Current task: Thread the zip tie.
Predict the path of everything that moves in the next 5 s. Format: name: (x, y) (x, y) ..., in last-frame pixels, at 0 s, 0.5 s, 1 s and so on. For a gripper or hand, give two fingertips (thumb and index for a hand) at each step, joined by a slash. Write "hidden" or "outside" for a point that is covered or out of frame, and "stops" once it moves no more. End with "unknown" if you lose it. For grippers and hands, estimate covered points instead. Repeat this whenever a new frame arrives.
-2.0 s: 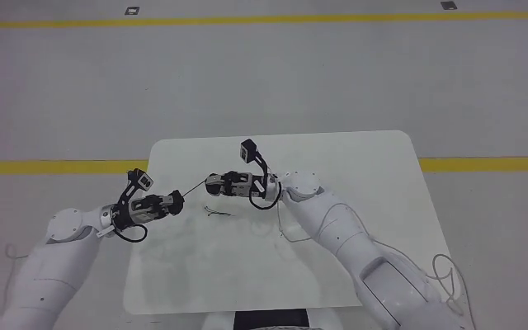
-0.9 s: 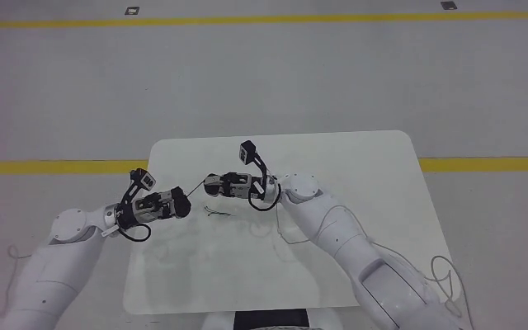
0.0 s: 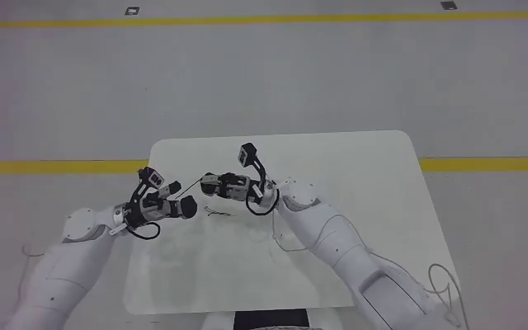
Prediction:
black zip tie: (189, 188) (187, 189) (186, 193) (186, 195) (186, 196) (186, 197) (186, 197) (186, 196) (184, 195) (177, 192) (166, 187)
robot's left gripper: (197, 206)/(177, 184) (200, 204)/(179, 182) (200, 204)/(178, 181) (201, 197)/(193, 187) (201, 194)/(196, 188) (200, 193)/(197, 188) (199, 192)/(198, 190) (199, 191)/(199, 190) (193, 188)/(193, 188) (193, 186)/(193, 185) (168, 176)/(168, 176)
robot's right gripper: (200, 179)/(200, 180) (197, 182)/(197, 182) (195, 186)/(195, 186) (197, 190)/(197, 190) (199, 192)/(199, 193) (198, 195)/(198, 195) (198, 196)/(198, 196) (198, 195)/(198, 195) (211, 172)/(212, 193) (219, 167)/(216, 195) (219, 167)/(216, 195)

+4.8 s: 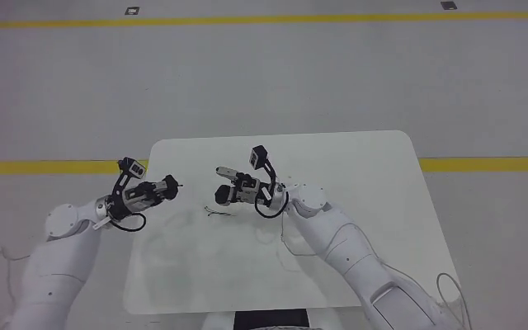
black zip tie: (168, 189) (162, 184) (158, 182) (160, 183) (161, 183) (169, 188) (167, 186) (163, 185) (158, 184) stops
robot's left gripper: (178, 182)/(177, 182) (166, 174)/(166, 174) (166, 174)/(166, 174) (170, 175)/(170, 175) (170, 176)/(170, 176) (179, 183)/(179, 183) (178, 181)/(178, 181) (179, 184)/(179, 184) (167, 179)/(166, 178) stops
robot's right gripper: (219, 167)/(216, 195) (213, 171)/(215, 197) (197, 185)/(227, 201) (195, 187)/(226, 201) (195, 187)/(226, 201) (195, 187)/(226, 201) (195, 187)/(226, 201) (195, 187)/(226, 201) (195, 187)/(226, 202) (192, 206)/(233, 204) (194, 216)/(235, 207)

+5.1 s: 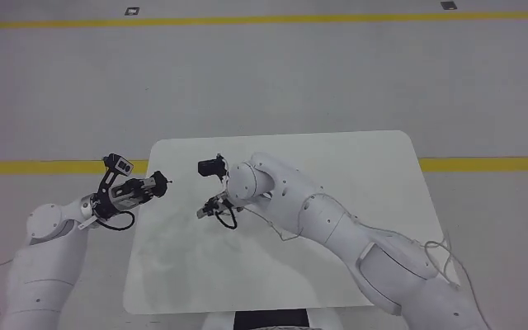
robot's right gripper: (195, 216)/(237, 203) (193, 223)/(232, 202) (194, 223)/(233, 201) (198, 217)/(230, 199) (212, 209)/(218, 206) (215, 212)/(219, 209) (219, 215)/(222, 213) (216, 223)/(226, 216) (215, 226)/(227, 218) (220, 218)/(227, 213) (221, 218)/(227, 214)

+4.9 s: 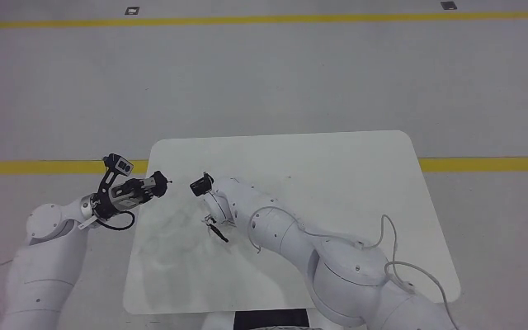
right robot hand: (210, 216)/(222, 211) (212, 216)/(221, 211) (213, 215)/(221, 212) (215, 214)/(220, 212) (215, 214)/(219, 212) (215, 214)/(219, 212) (215, 214)/(219, 212) (215, 214)/(219, 212) (215, 214)/(219, 211) (214, 210)/(218, 208) (210, 206)/(214, 203)

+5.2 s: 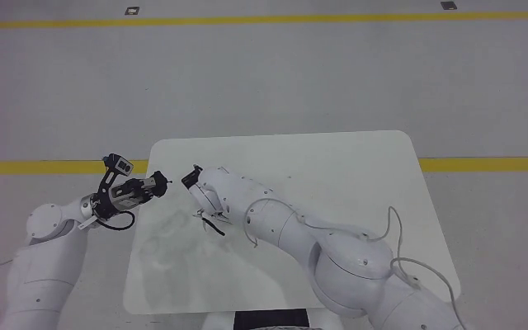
black zip tie: (158, 184) (158, 184) (158, 184) (158, 184) (158, 184) (159, 184) (165, 182) (170, 180) stops
black zip tie: hidden hidden (219, 178) (223, 160) (224, 149) (220, 148) (217, 145) (208, 147) (200, 152) (197, 155) (196, 155)
robot's left gripper: (167, 179)/(166, 179) (167, 179)/(166, 179) (167, 179)/(166, 179) (167, 179)/(166, 179) (167, 179)/(166, 179) (167, 179)/(166, 179) (171, 171)/(171, 171) (179, 173)/(179, 173) stops
robot's right gripper: (223, 209)/(223, 208) (220, 197)/(220, 197) (219, 186)/(219, 185) (220, 174)/(220, 174) (227, 147)/(227, 147) (219, 153)/(220, 153) (218, 148)/(218, 148) (205, 150)/(205, 150) (197, 155)/(197, 155) stops

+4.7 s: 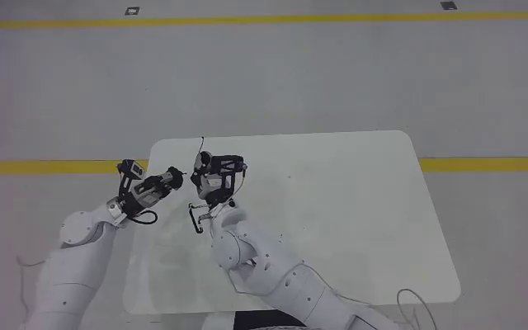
black zip tie: (173, 178) (173, 177) (172, 177) (172, 177) (172, 177) (172, 177) (172, 176) (171, 175) (166, 174) (162, 174) (166, 176)
black zip tie: (198, 154) (194, 156) (190, 158) (188, 159) (187, 160) (187, 161) (191, 158) stops
robot's left gripper: (181, 171)/(181, 171) (180, 170)/(180, 170) (180, 170)/(180, 170) (180, 170)/(180, 170) (180, 170)/(180, 170) (180, 170)/(180, 170) (180, 169)/(180, 169) (178, 169)/(178, 169) (174, 165)/(174, 165) (168, 166)/(168, 166) (174, 172)/(174, 171)
robot's right gripper: (197, 153)/(197, 153) (195, 154)/(195, 154) (188, 158)/(189, 158) (188, 159)/(189, 159) (187, 158)/(188, 158) (187, 160)/(188, 160) (192, 157)/(192, 157) stops

